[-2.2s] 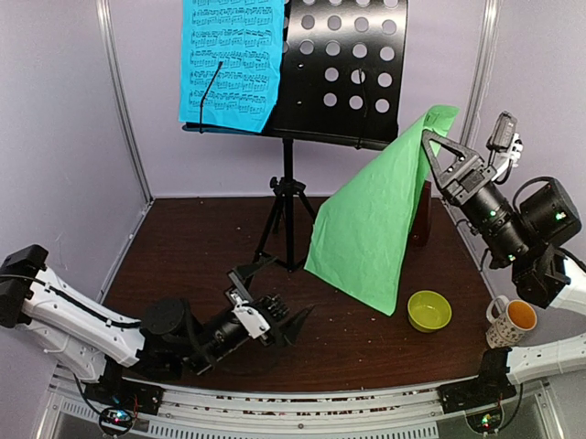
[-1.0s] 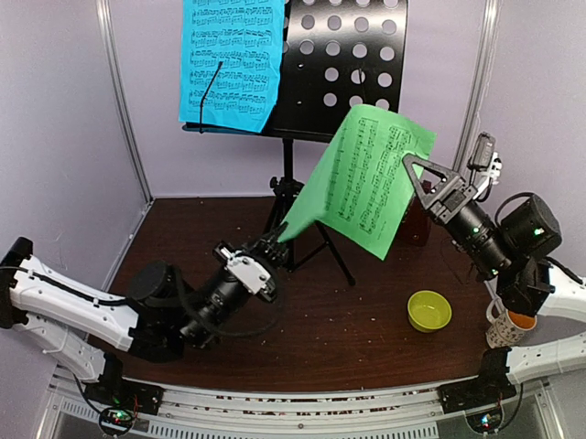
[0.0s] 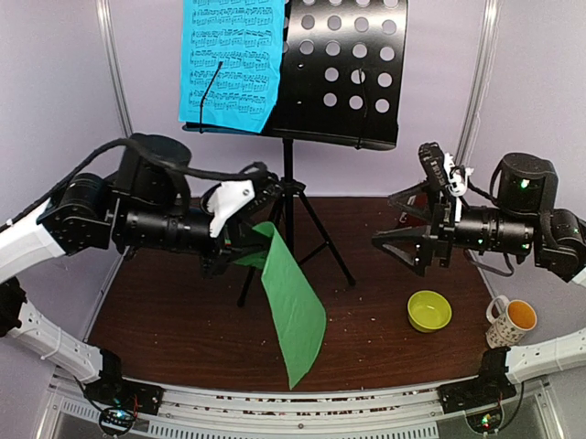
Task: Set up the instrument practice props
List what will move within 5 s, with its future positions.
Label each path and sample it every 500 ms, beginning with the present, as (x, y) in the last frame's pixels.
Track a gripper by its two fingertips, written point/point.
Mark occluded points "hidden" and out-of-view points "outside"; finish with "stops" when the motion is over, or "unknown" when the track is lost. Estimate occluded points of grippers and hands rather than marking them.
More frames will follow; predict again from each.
green sheet music: (286, 300) (284, 285) (299, 279) (314, 272) (327, 258) (348, 227) (360, 209) (357, 200) (349, 180) (337, 135) (300, 73)
robot's left gripper: (272, 242)/(272, 242) (263, 255)/(263, 255) (272, 261)/(272, 261) (276, 269)/(276, 269) (277, 262)/(278, 270) (246, 219)/(256, 246) (257, 196)/(270, 226) (287, 205)/(292, 238) (303, 225)/(303, 226) (289, 143)/(289, 143) (255, 83)/(255, 83)
robot's right gripper: (373, 241)/(388, 202) (363, 269)/(379, 230) (329, 295)/(348, 249) (327, 263)/(341, 237) (326, 252)/(327, 252) (381, 189)/(381, 189) (412, 175)/(412, 175) (417, 182)/(417, 182) (421, 169)/(420, 169) (406, 111)/(410, 110) (392, 62)/(402, 65)

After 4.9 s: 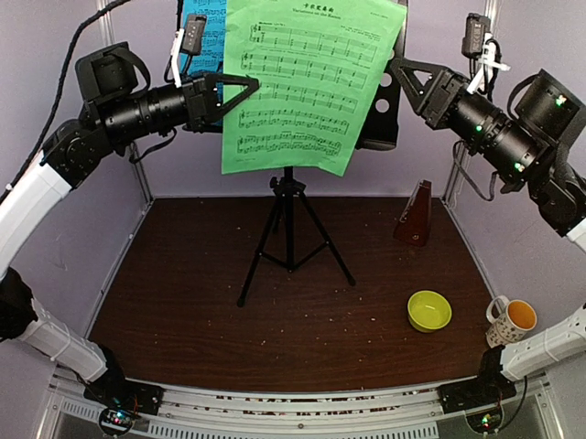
green sheet music: (304, 75) (273, 59) (259, 44) (257, 38) (267, 38) (291, 35) (313, 36) (330, 47) (341, 51) (345, 54) (346, 55)
robot's left gripper: (258, 85)/(258, 85) (227, 67)/(227, 67) (222, 49)/(222, 49) (220, 42)/(220, 42) (232, 47)/(232, 47) (255, 44)/(255, 44) (277, 45)/(277, 45) (293, 49)/(293, 49) (306, 53)/(306, 53) (304, 51)/(308, 54) (292, 43)/(302, 49)
robot's right gripper: (394, 63)/(404, 66) (362, 78)/(384, 80) (356, 85)/(378, 87) (354, 93)/(364, 94) (360, 91)/(361, 92) (357, 91)/(358, 91) (355, 91)/(356, 91) (355, 91)/(356, 91) (355, 91)/(356, 91) (355, 85)/(369, 85) (362, 84)/(379, 85)

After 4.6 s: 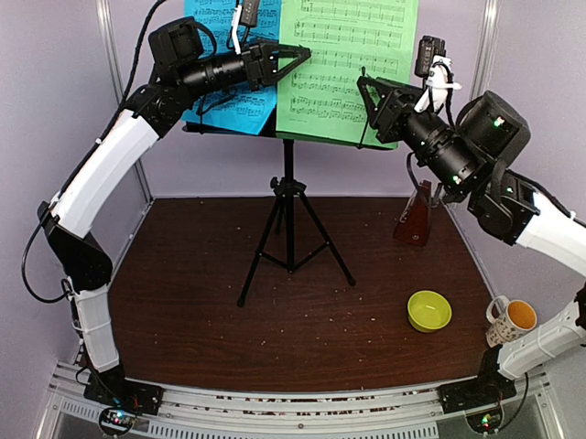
dark red metronome: (415, 217) (415, 217) (415, 217) (415, 217) (415, 217) (415, 217) (415, 217) (415, 217) (416, 219) (413, 227) (400, 241)
robot's left gripper: (304, 51)/(309, 54) (281, 33)/(293, 40) (233, 45)/(248, 52) (204, 121)/(220, 128) (200, 143)/(219, 147) (208, 148)/(228, 152) (210, 150)/(230, 154) (210, 151)/(230, 155) (207, 154)/(226, 158) stops
robot's right gripper: (360, 80)/(375, 81) (366, 84)/(384, 85) (383, 90)/(419, 91) (426, 147)/(461, 151) (426, 181)/(463, 192) (422, 166)/(454, 180) (410, 180)/(439, 189) (416, 186)/(437, 192) (419, 188)/(435, 193) (416, 195)/(432, 199) (399, 208)/(417, 210)

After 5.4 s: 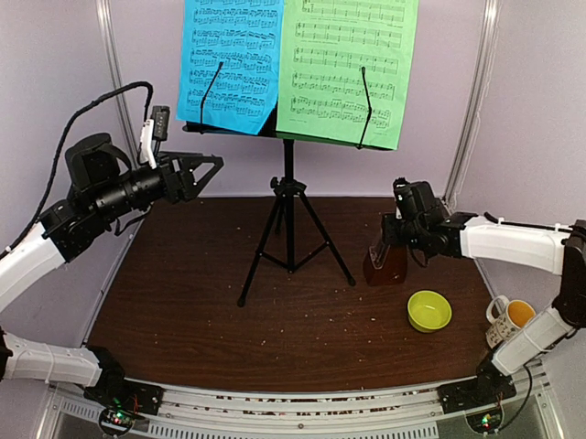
dark red metronome: (387, 255) (382, 276) (360, 297) (321, 316) (302, 328) (301, 334) (301, 336) stops
robot's left gripper: (203, 157)/(221, 161) (201, 160)/(220, 164) (202, 174)/(220, 179) (201, 210)/(219, 216) (208, 240)/(224, 246) (217, 259)/(234, 268) (218, 276)/(234, 287) (228, 307)/(242, 332) (242, 320)/(256, 352) (245, 315)/(260, 347) (245, 317)/(261, 350)
robot's right gripper: (384, 224)/(402, 223) (378, 244)/(398, 242) (356, 267)/(375, 260) (309, 300)/(318, 281) (290, 325)/(286, 301) (291, 332)/(283, 303) (284, 322)/(279, 287) (292, 295)/(304, 270) (271, 311)/(306, 291) (274, 310)/(310, 296) (282, 310)/(305, 299)

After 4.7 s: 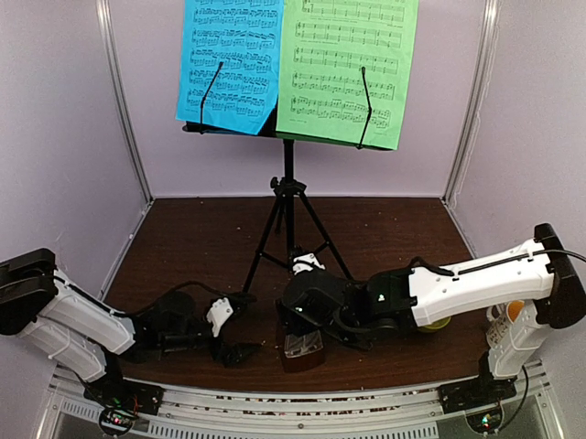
dark red metronome: (301, 336) (304, 340) (304, 345) (304, 345) (304, 341) (306, 335) (309, 326) stops
robot's left gripper: (244, 313)/(260, 346) (250, 325)/(264, 360) (264, 336)/(277, 372) (272, 337)/(287, 371) (273, 342)/(282, 360) (264, 331)/(277, 352) (250, 307)/(270, 327) (236, 290)/(264, 311) (214, 272)/(245, 286) (208, 284)/(240, 297) (239, 303)/(267, 319)
robot's right gripper: (278, 307)/(311, 296) (281, 312)/(303, 299) (281, 322)/(299, 306) (283, 317)/(303, 303) (285, 314)/(305, 300) (291, 309)/(312, 297) (293, 291)/(318, 283) (277, 292)/(320, 280) (322, 242)/(369, 229) (367, 281)/(403, 268) (335, 332)/(364, 313)

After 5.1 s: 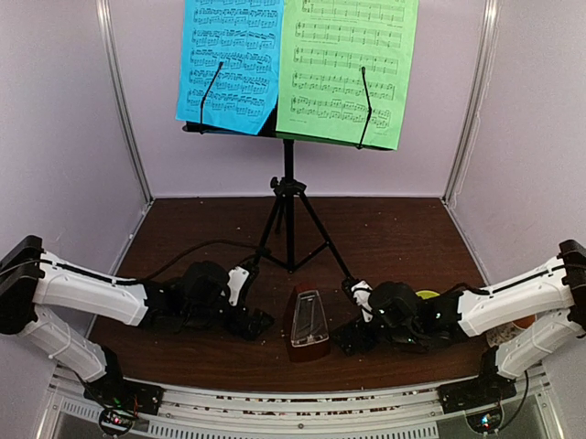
dark red metronome: (307, 325) (292, 327) (292, 327) (292, 327) (289, 326) (279, 313) (261, 284) (265, 276) (267, 276) (266, 274) (265, 269)
robot's left gripper: (245, 304)/(273, 321) (235, 289)/(262, 305) (260, 280)/(295, 302) (276, 294)/(316, 310) (281, 299)/(308, 307) (270, 287)/(294, 303) (249, 244)/(273, 270) (256, 249)/(276, 282) (260, 248)/(280, 283) (255, 248)/(275, 283) (254, 244)/(275, 279)
robot's right gripper: (329, 337)/(358, 318) (304, 352)/(331, 332) (310, 336)/(337, 322) (321, 330)/(347, 320) (323, 329)/(349, 320) (322, 330)/(341, 319) (307, 321)/(316, 309) (292, 312)/(298, 302) (288, 310)/(294, 301) (289, 305)/(293, 299) (288, 293)/(289, 292)

